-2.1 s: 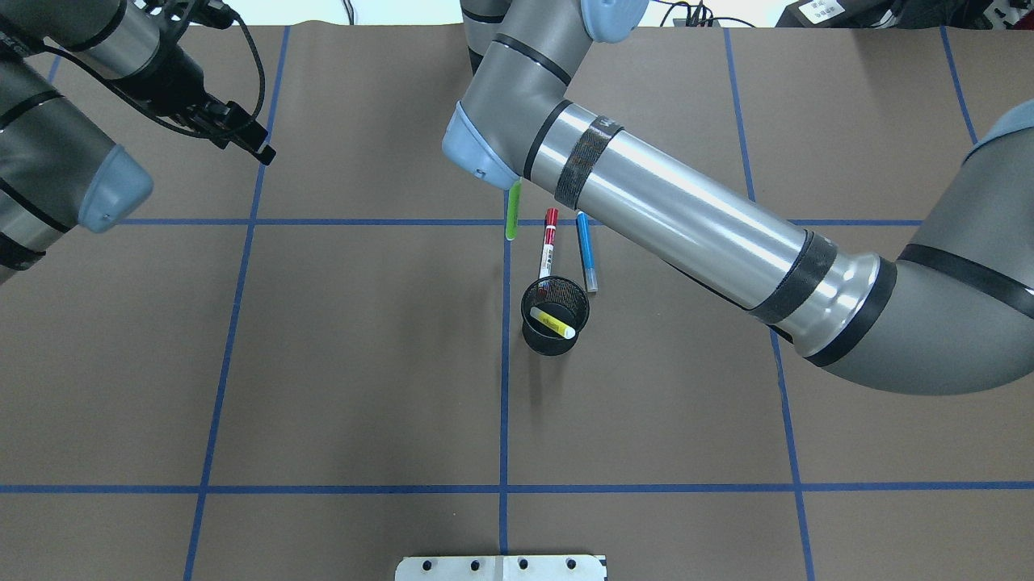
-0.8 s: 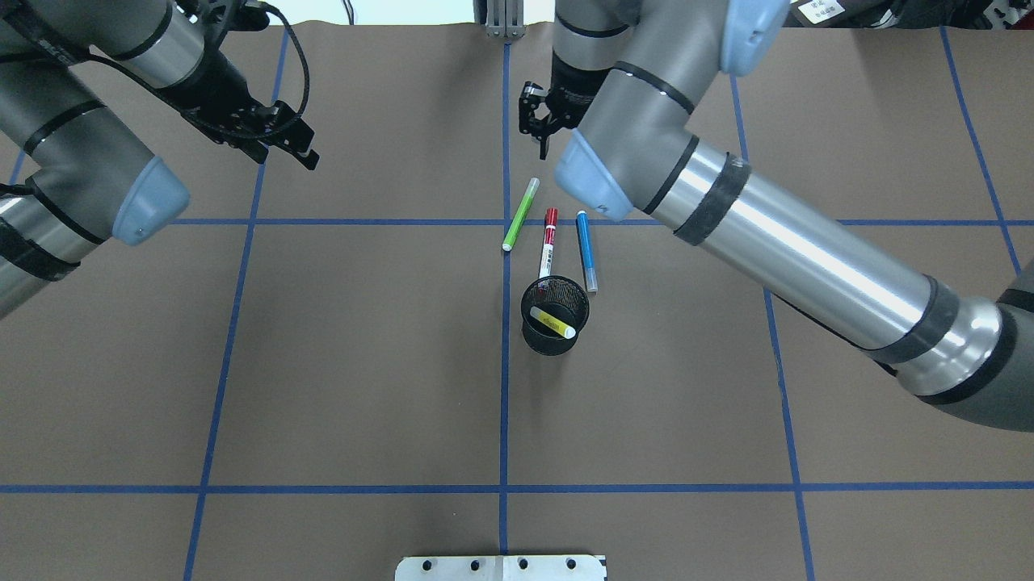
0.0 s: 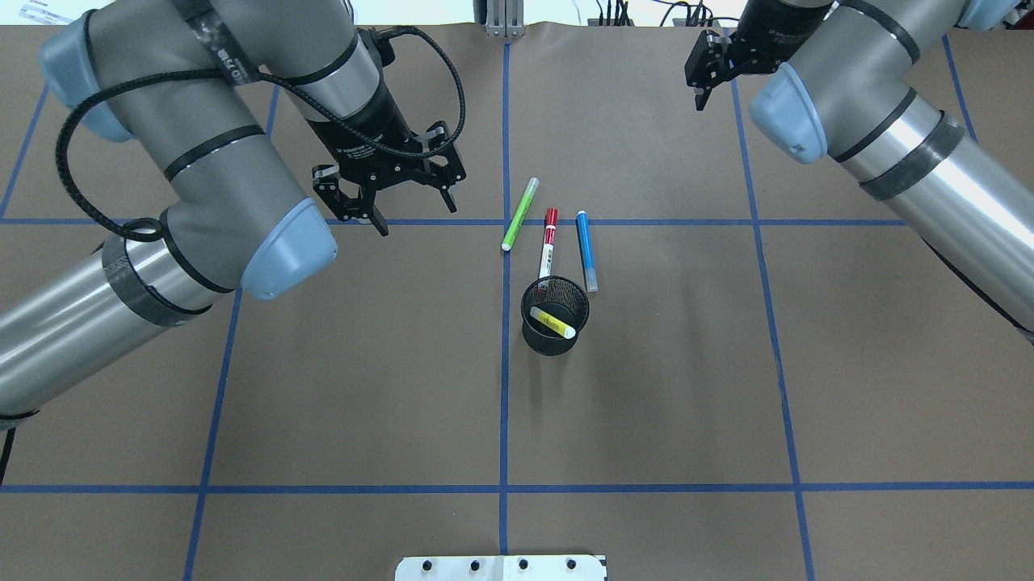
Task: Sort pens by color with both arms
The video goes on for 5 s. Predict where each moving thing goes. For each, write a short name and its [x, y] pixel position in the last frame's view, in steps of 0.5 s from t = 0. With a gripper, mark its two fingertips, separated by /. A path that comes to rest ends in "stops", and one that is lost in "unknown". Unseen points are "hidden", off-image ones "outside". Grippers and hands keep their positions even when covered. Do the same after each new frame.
robot's left gripper: [388, 229]/[450, 208] [422, 253]/[484, 233] [465, 238]/[523, 226] [494, 269]/[552, 260] [517, 305]/[572, 294] [526, 313]/[578, 301] [535, 334]/[586, 323] [540, 345]/[589, 336] [544, 347]/[583, 340] [552, 347]/[572, 343] [555, 347]/[568, 344]
robot's right gripper: [701, 107]/[766, 108] [719, 116]/[785, 112] [719, 118]/[784, 113] [719, 120]/[784, 115] [715, 124]/[780, 118] stops

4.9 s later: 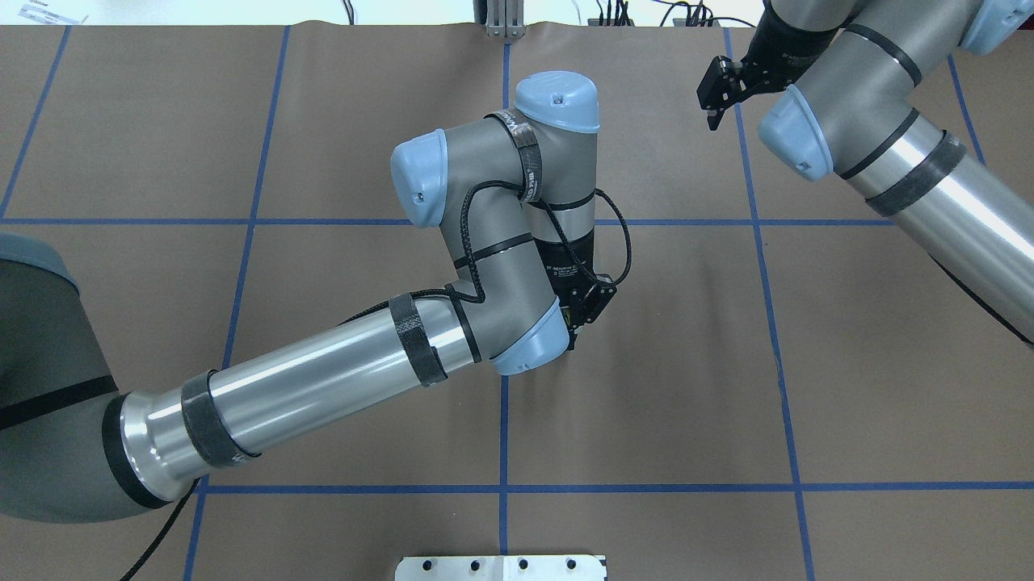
yellow marker: hidden [559, 310] [553, 283] [516, 181] [471, 148] [447, 141] [467, 185] [485, 223] stops
robot's left gripper: [554, 347]/[568, 344] [560, 336]/[572, 334] [549, 287]/[563, 284] [516, 210]/[531, 207] [457, 169]/[470, 168] [444, 173]/[455, 174] [464, 216]/[476, 217] [464, 229]/[492, 233] [394, 168]/[455, 172] [217, 59]/[279, 55] [23, 39]/[80, 47]
robot's right gripper: [713, 127]/[777, 121] [712, 127]/[776, 122] [712, 128]/[776, 122] [714, 131]/[778, 126] [714, 132]/[778, 126] [717, 131]/[780, 125] [726, 124]/[791, 119] [736, 125]/[800, 120] [750, 110]/[815, 102] [797, 73]/[860, 64] [850, 63]/[912, 53]

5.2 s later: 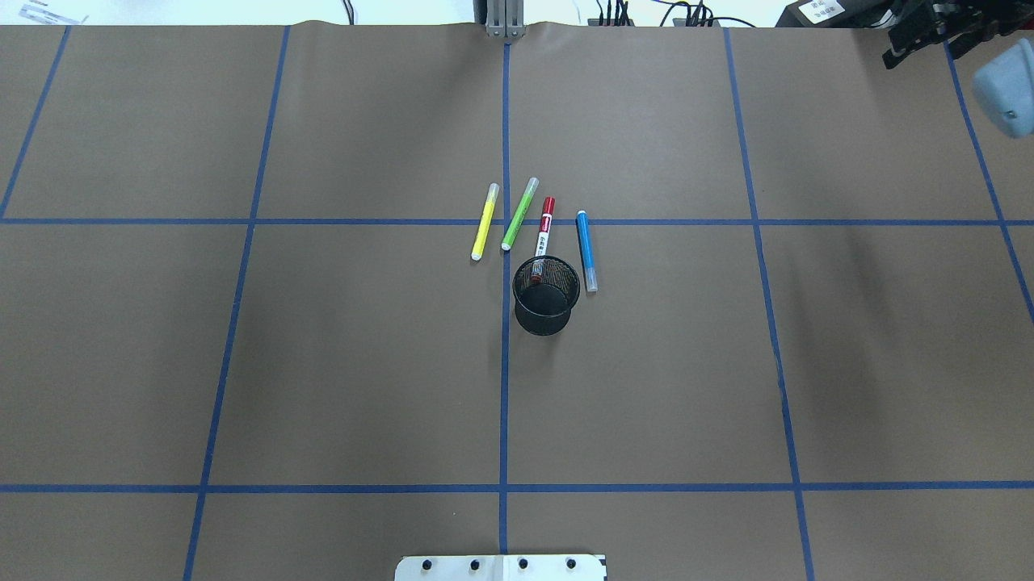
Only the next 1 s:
robot's right gripper: [890, 65]/[951, 55] [1026, 90]/outside outside

